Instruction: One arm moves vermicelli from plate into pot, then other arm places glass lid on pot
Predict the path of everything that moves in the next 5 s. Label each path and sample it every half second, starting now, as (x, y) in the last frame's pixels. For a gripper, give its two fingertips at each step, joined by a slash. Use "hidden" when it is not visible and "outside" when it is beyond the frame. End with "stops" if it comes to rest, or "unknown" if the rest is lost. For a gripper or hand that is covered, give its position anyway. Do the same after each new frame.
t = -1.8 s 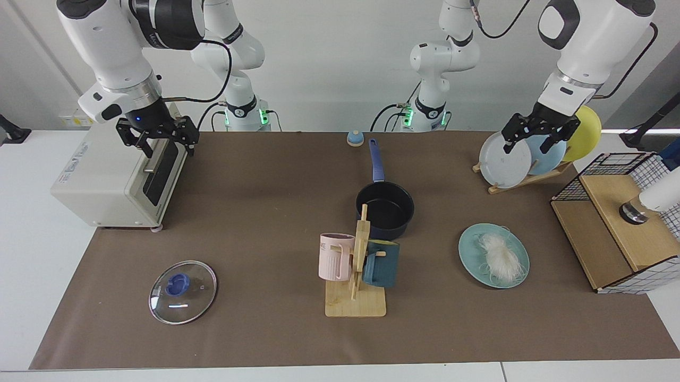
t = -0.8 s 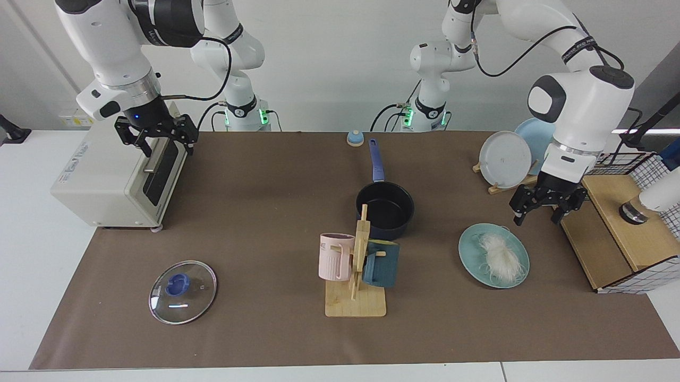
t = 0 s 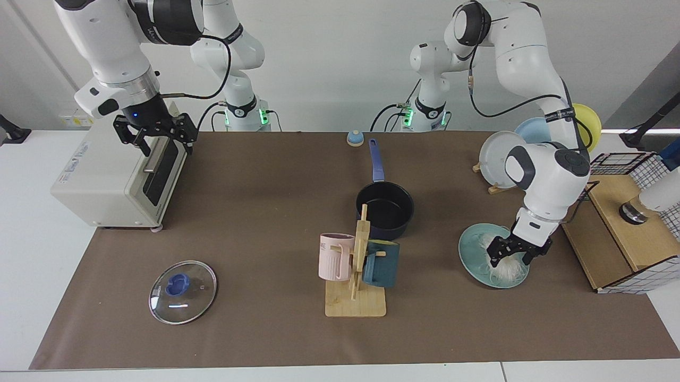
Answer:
white vermicelli bundle: (500, 258) (500, 258) (500, 259) (502, 254) (505, 239) (441, 195) (405, 192) (390, 203) (383, 211) stops
robot's left gripper: (494, 266)/(523, 264) (489, 267)/(518, 264) (485, 271)/(513, 268) (488, 270)/(507, 268) (494, 248)/(511, 248) (430, 197)/(446, 197) (395, 193)/(410, 192) (381, 202)/(395, 203) (373, 211)/(386, 212) (379, 209)/(408, 209) (426, 183)/(459, 181)

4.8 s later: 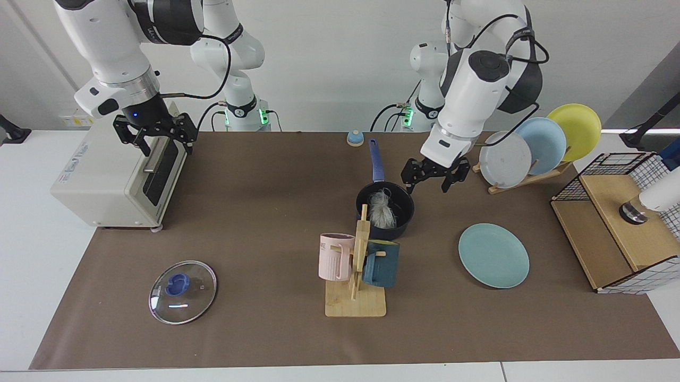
robot's left gripper: (408, 193)/(440, 191) (449, 162)/(485, 162) (474, 159)/(510, 159) (509, 157)/(545, 153) (509, 150)/(543, 149) (517, 149)/(552, 148) stops
robot's right gripper: (151, 155)/(190, 154) (151, 155)/(190, 154) (151, 155)/(190, 154) (151, 155)/(190, 154) (153, 155)/(192, 153) (152, 154)/(191, 153) (148, 148)/(188, 147) (141, 162)/(181, 161) (143, 230)/(182, 230) (136, 240)/(174, 241) (138, 243)/(176, 243)

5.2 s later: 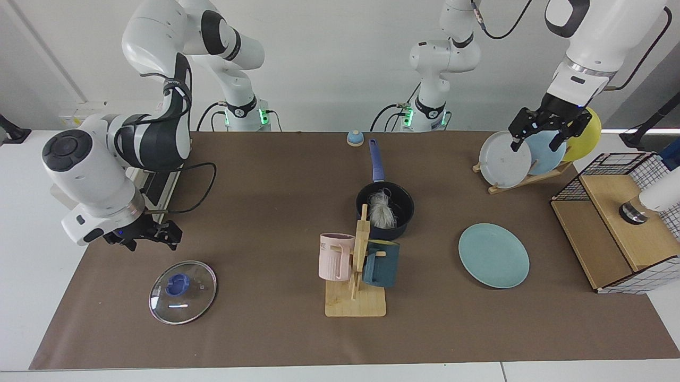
glass lid with blue knob: (183, 292) (183, 292) (183, 292) (183, 292) (181, 292) (177, 287) (173, 255) (195, 212) (266, 183) (334, 174) (362, 191)
robot's right gripper: (137, 248)/(175, 248) (154, 270)/(189, 269) (162, 281)/(195, 279) (160, 286)/(194, 284) (168, 287)/(190, 286) (166, 287)/(188, 285) (161, 256)/(184, 255) (163, 197)/(187, 197) (270, 172)/(292, 173) (328, 162)/(349, 165) (359, 192)/(378, 195)

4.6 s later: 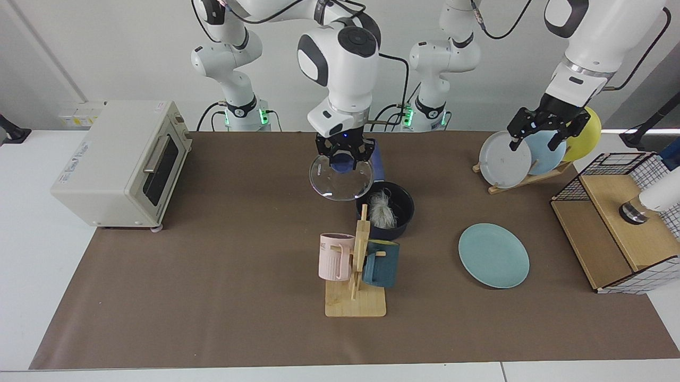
glass lid with blue knob: (341, 176) (367, 194) (384, 206) stops
robot's right gripper: (334, 167)/(355, 171) (362, 192)/(382, 195) (376, 200)/(395, 201) (378, 200)/(397, 201) (377, 200)/(396, 201) (381, 196)/(400, 197) (380, 194)/(399, 195) (378, 195)/(397, 196) (377, 196)/(396, 198) (373, 194)/(403, 196) (362, 191)/(394, 195)

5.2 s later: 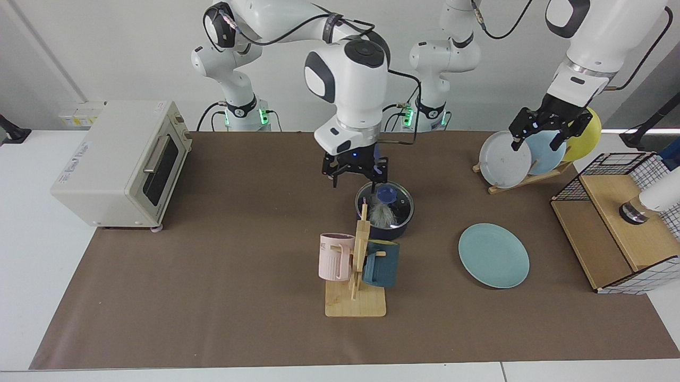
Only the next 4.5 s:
robot's right gripper: (337, 187)/(371, 192) (231, 186)/(269, 190) (175, 189)/(213, 194) (163, 184)/(200, 189) (158, 170)/(194, 175) stops

